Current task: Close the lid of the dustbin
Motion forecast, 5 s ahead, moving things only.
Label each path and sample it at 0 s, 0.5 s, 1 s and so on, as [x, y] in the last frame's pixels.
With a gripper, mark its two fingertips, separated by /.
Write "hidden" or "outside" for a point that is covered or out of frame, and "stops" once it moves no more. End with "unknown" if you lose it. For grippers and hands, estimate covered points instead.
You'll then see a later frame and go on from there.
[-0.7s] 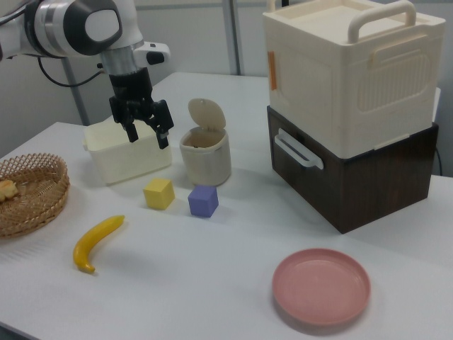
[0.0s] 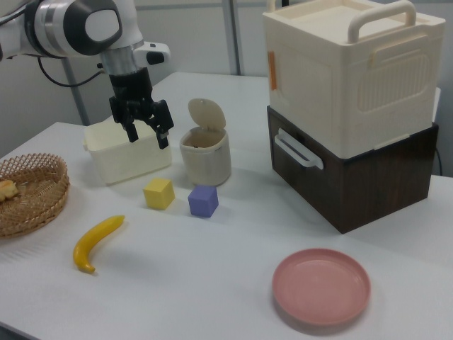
gripper: [164, 147]/[137, 141] [163, 148]/[134, 143] [162, 149]/[136, 145] [150, 151]/[150, 151] [161, 133]/[161, 133] [170, 92]/[170, 92] [174, 64]/[174, 64] [184, 68]/[184, 68] [195, 80]/[195, 80] [202, 84]/[201, 84] [204, 98]/[204, 98]

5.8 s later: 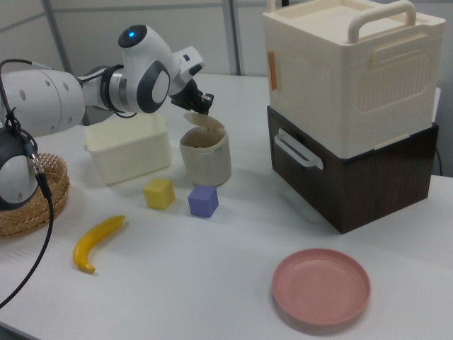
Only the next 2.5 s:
beige dustbin lid: [205, 121] [204, 129] [203, 137] stops
gripper: [207, 115]/[207, 115] [202, 135]/[202, 135] [201, 139]/[200, 139] [186, 125]/[186, 125] [153, 137]/[153, 137] [157, 147]/[140, 145]

